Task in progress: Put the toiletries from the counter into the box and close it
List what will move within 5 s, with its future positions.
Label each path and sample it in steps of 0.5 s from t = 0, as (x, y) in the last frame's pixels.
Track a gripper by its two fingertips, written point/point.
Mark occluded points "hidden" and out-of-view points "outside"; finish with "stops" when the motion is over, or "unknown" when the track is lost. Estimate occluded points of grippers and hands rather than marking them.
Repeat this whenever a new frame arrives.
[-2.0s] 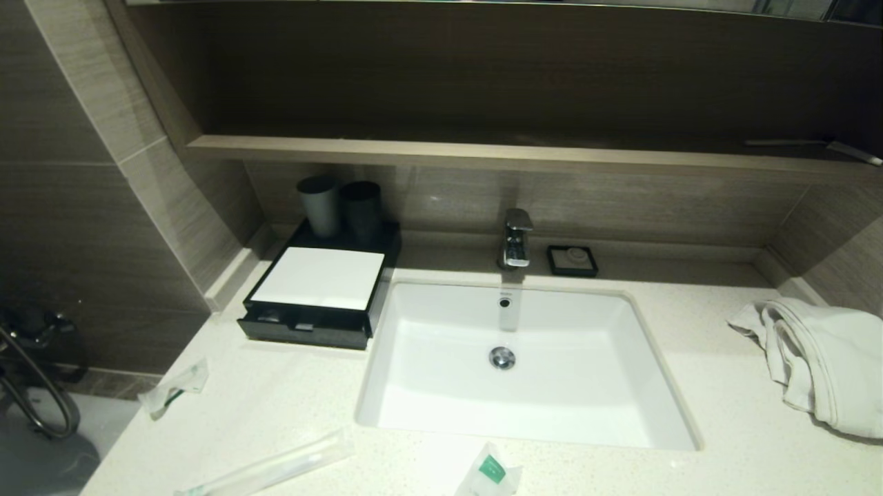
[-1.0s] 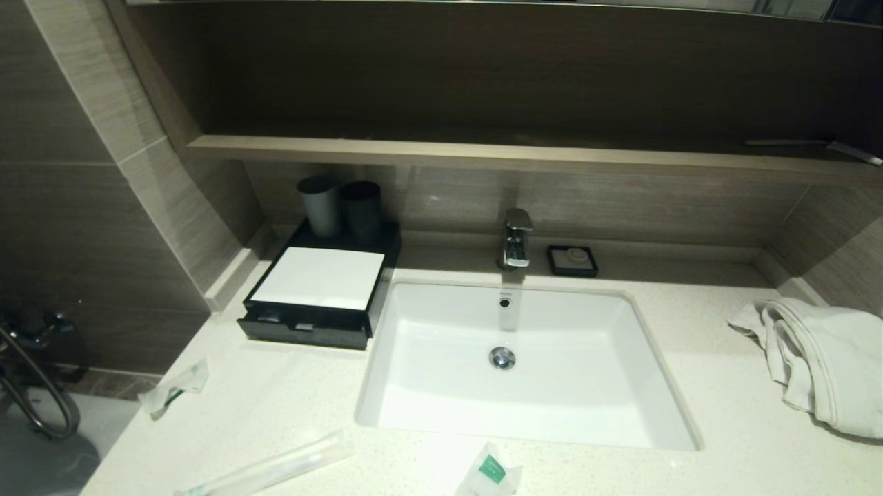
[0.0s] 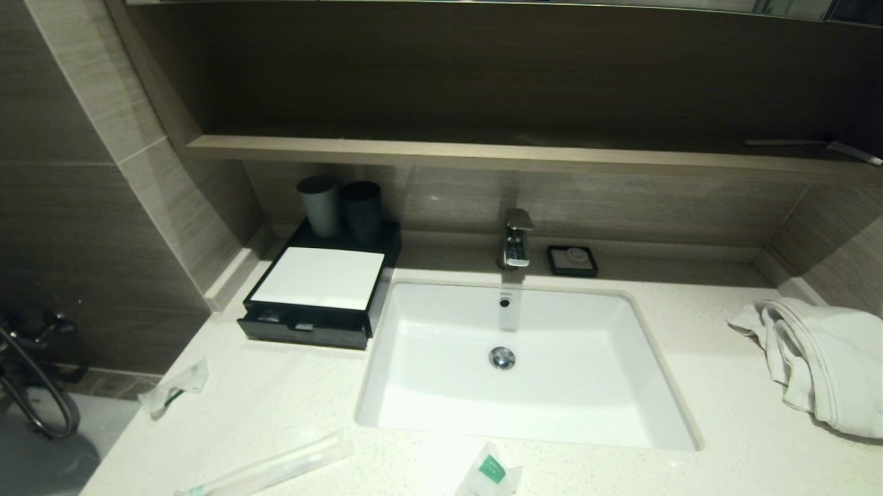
robot's left gripper: outside outside outside outside outside outside outside (65, 316)/(68, 316) (118, 338)/(120, 338) (147, 345)/(149, 345) (146, 358)/(148, 357)

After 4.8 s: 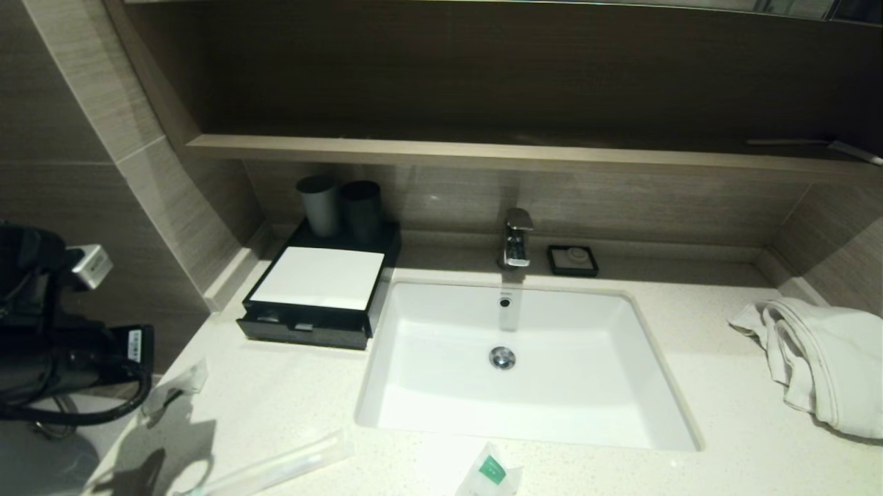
robot's left gripper: (143, 356)/(146, 355) (146, 369)/(148, 369) (131, 381)/(134, 380) (140, 374)/(142, 373) (199, 350)/(200, 350) (256, 333)/(257, 333) (275, 333)/(277, 333) (277, 329)/(279, 329) (280, 327)/(282, 327) (287, 335)/(289, 336) (291, 337)/(293, 337)

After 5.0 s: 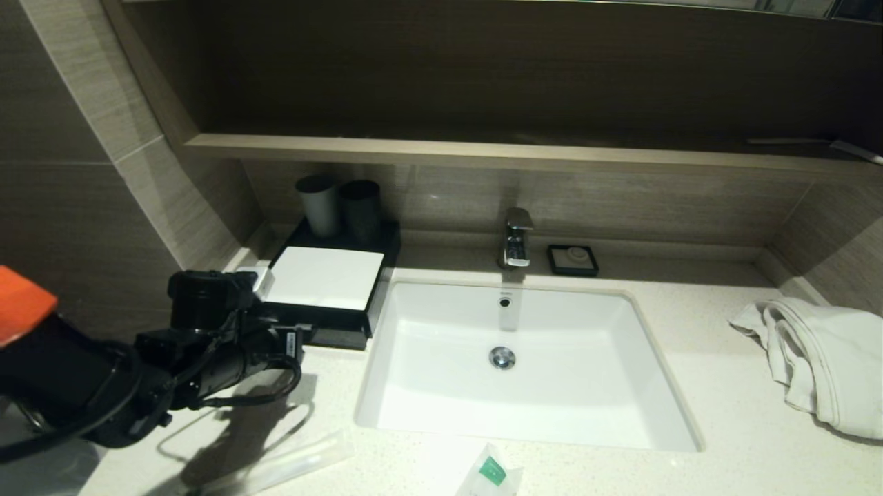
robot's left gripper: (291, 337)/(293, 337) (294, 334)/(296, 334) (297, 335)/(298, 335) (297, 324)/(298, 324) (298, 324)/(299, 324) (300, 321)/(301, 321) (301, 321)/(303, 321) (304, 320)/(305, 320) (305, 321)/(306, 321) (303, 326)/(305, 326) (302, 329)/(304, 329)

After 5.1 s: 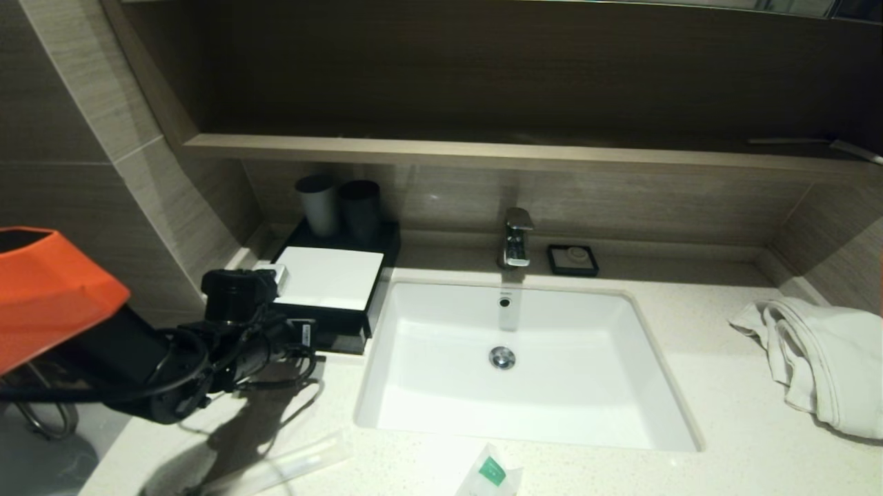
black box drawer: (319, 299) (315, 306) (313, 311) (310, 316) (307, 322) (304, 329) (301, 335) (298, 340) stops
robot's left gripper: (301, 331)/(303, 331) (297, 338)/(298, 338) (292, 345)/(294, 345) (288, 350)/(290, 350) (284, 356)/(285, 357) (278, 367)/(280, 368) (274, 374)/(276, 374) (269, 381)/(271, 381) (266, 387)/(267, 387) (263, 366)/(265, 366) (231, 367)/(232, 368)

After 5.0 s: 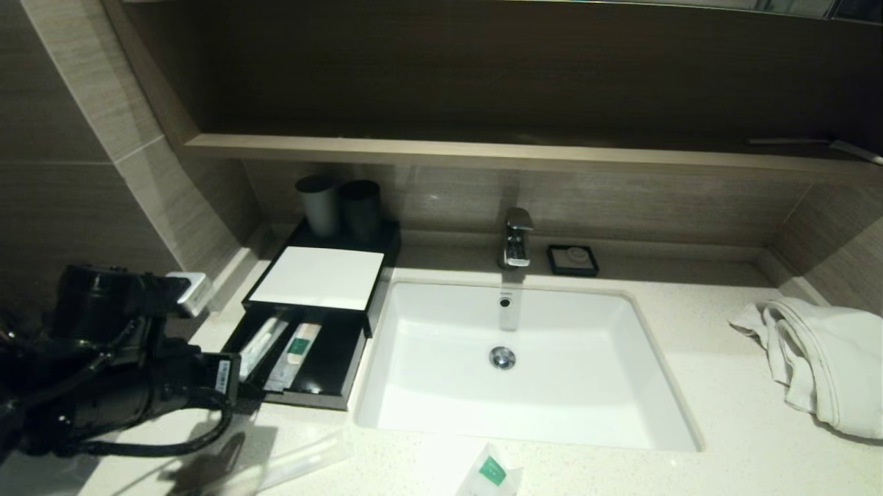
robot's left gripper: (231, 367)/(232, 368) (169, 429)/(171, 430) (175, 487)/(177, 488) outside outside outside outside (169, 474)/outside (172, 466)/outside (171, 466)/outside (171, 468)/outside

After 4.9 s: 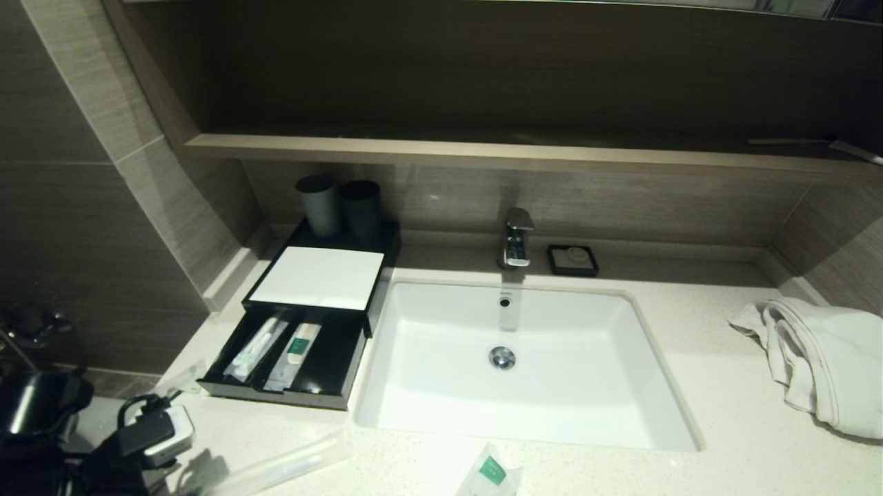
long wrapped toothbrush: (265, 470) (265, 470) (265, 470) (264, 467) (266, 463) (268, 450) (262, 407) (246, 360) (224, 356) (204, 370) (202, 382)
robot's left gripper: (171, 467)/outside (172, 470)/outside (178, 481)/outside outside outside (193, 487)/(194, 489) (189, 444)/(190, 445) (175, 413)/(176, 414) (157, 423)/(158, 423) (137, 449)/(139, 449) (129, 468)/(131, 467)

